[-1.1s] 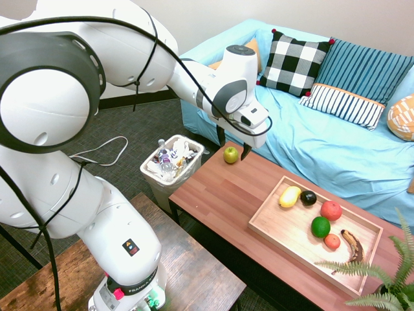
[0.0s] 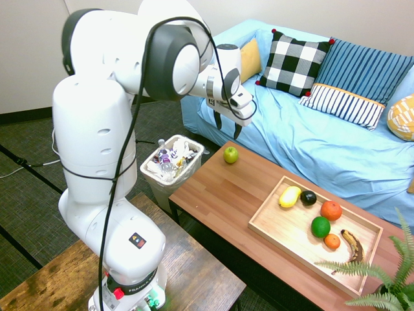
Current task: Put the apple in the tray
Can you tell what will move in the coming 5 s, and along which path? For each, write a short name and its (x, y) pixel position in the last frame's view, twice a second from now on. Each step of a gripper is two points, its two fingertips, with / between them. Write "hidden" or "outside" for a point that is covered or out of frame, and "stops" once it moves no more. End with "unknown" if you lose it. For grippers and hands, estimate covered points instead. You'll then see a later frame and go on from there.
green apple: (231, 155) (231, 155) (231, 155) (231, 155) (231, 155) (231, 155) (231, 155) (251, 142) (276, 167) (288, 203) (288, 218)
gripper: (237, 137)/(222, 128) (241, 140)/(228, 132) (240, 149)/(228, 141) (239, 152)/(227, 144) (239, 155)/(227, 146) (237, 158)/(225, 150) (237, 158)/(227, 151) (254, 142)/(245, 133) (283, 175)/(274, 164) (294, 215)/(286, 201) (289, 227)/(282, 213)

